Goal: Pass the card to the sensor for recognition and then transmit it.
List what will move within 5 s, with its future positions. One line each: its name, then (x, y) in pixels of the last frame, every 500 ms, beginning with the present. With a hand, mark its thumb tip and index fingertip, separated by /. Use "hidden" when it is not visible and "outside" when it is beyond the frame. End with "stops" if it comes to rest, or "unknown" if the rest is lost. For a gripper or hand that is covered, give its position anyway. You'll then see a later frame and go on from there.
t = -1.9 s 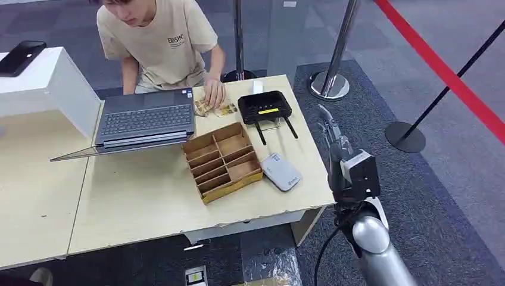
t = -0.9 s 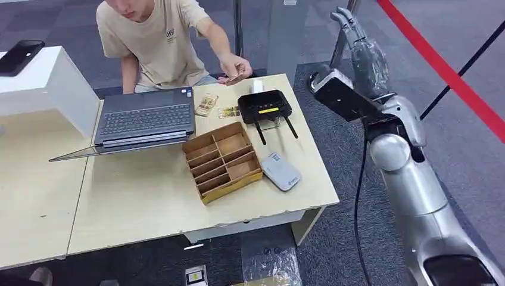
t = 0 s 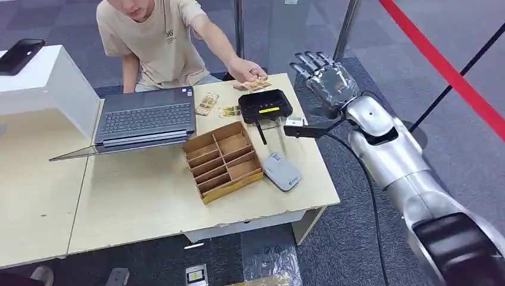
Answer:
gold printed card: (256, 83) (279, 96) (284, 103) (282, 100) (282, 121) (273, 164) (271, 166) (277, 162) (284, 158) (288, 160) (290, 159)
robot hand: (309, 111)/(290, 64) (301, 115)/(282, 72) (290, 109)/(274, 77) (284, 101)/(278, 89) (286, 122)/(285, 111) (279, 164)/(276, 154) (276, 167)/(275, 156) (281, 164)/(279, 152) (285, 162)/(284, 149) (289, 162)/(287, 149) (291, 161)/(288, 148)
human hand on the right: (253, 80)/(264, 78) (272, 88)/(283, 84) (282, 100)/(290, 100) (277, 103)/(285, 96) (173, 61)/(170, 65) (138, 29)/(131, 30) (118, 6)/(110, 2) outside outside outside outside

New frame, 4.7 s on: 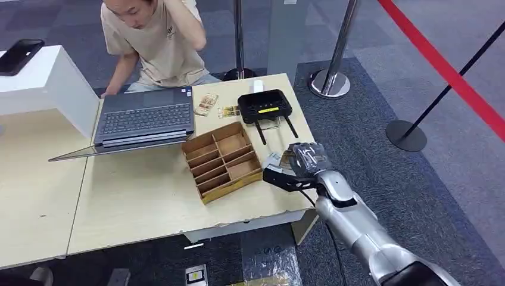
gold printed card: (290, 160) (290, 159) (288, 163) (287, 164) (295, 131) (288, 110) (276, 94) (261, 89) (230, 130) (237, 152) (237, 153)
robot hand: (291, 162)/(289, 149) (291, 161)/(288, 148) (289, 164)/(285, 150) (288, 164)/(285, 151) (297, 135)/(298, 122) (291, 114)/(293, 102) (281, 98)/(282, 86) (271, 89)/(272, 72) (264, 108)/(268, 68) (264, 131)/(269, 88) (263, 146)/(267, 102)
human hand on the right: outside outside (135, 7)/(124, 9) (148, 41)/(140, 45) (218, 84)/(210, 91) (244, 88)/(238, 96) (255, 82)/(252, 92) (258, 83)/(259, 94) (233, 117)/(238, 123) (230, 145)/(239, 151) (230, 148)/(239, 151)

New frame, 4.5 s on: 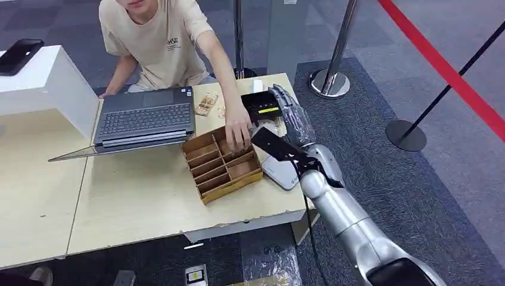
yellow patterned card: (229, 112) (229, 112) (229, 112) (229, 112) (229, 112) (228, 112) (223, 111) (217, 114) (215, 113) (213, 111) (213, 105)
robot hand: (264, 131)/(269, 88) (263, 146)/(267, 102) (261, 160)/(265, 115) (260, 159)/(261, 125) (259, 158)/(257, 132) (257, 158)/(254, 130) (252, 150)/(248, 129) (245, 159)/(242, 134) (240, 163)/(236, 133) (237, 165)/(231, 133) (237, 167)/(232, 135)
human hand on the right: (230, 145)/(239, 151) (230, 148)/(239, 151) (229, 150)/(239, 152) (206, 116)/(212, 121) (189, 91)/(193, 98) (199, 98)/(205, 106) (204, 99)/(208, 105) (201, 101)/(206, 108) (198, 101)/(205, 108) stops

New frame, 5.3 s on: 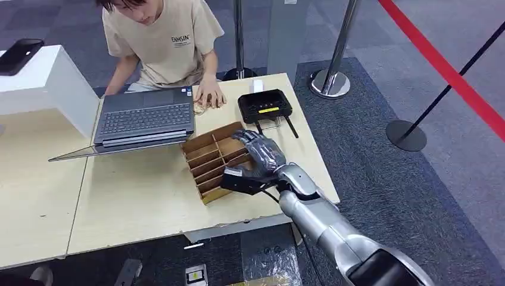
robot hand: (238, 167)/(233, 136) (239, 170)/(234, 141) (241, 162)/(239, 153) (241, 162)/(239, 154) (245, 145)/(243, 136) (248, 133)/(246, 122) (246, 135)/(244, 109) (241, 144)/(238, 105) (237, 145)/(232, 115) (233, 146)/(230, 128) (229, 152)/(227, 131)

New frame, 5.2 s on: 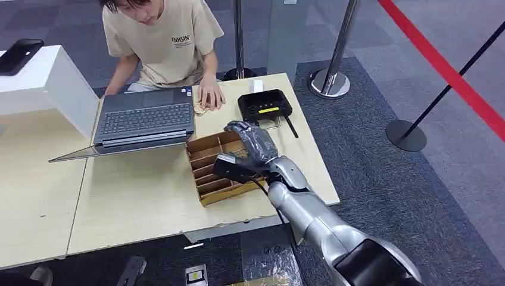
robot hand: (228, 156)/(224, 128) (231, 160)/(229, 129) (235, 161)/(235, 133) (238, 160)/(237, 135) (241, 159)/(238, 137) (242, 160)/(239, 145) (243, 159)/(240, 148) (243, 158)/(238, 146) (241, 157)/(236, 142) (240, 158)/(235, 143) (239, 161)/(235, 145)

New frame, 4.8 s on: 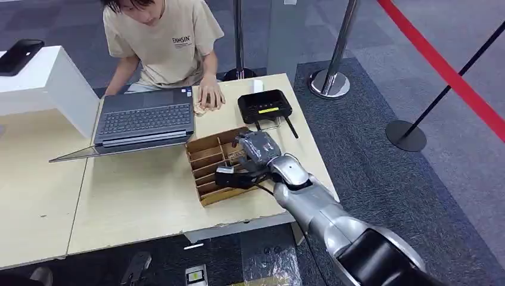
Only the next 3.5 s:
gold printed card: (241, 156) (240, 156) (239, 158) (241, 140) (236, 95) (223, 51) (209, 66) (195, 81)
pale gold printed card: (204, 105) (204, 105) (204, 108) (205, 114) (208, 117) stops
yellow patterned card: (211, 102) (211, 102) (211, 104) (215, 109) (221, 112) (226, 112) stops
robot hand: (238, 160)/(234, 143) (239, 163)/(236, 149) (239, 162)/(237, 151) (242, 143)/(239, 131) (241, 98)/(240, 84) (238, 59)/(239, 37) (234, 84)/(236, 52) (231, 110)/(234, 67)
human hand on the right: (199, 100)/(204, 107) (199, 100)/(204, 107) (201, 104)/(208, 110) (202, 106)/(209, 113) (205, 92)/(209, 107) (206, 71)/(207, 93) (199, 72)/(201, 92) (193, 74)/(194, 90)

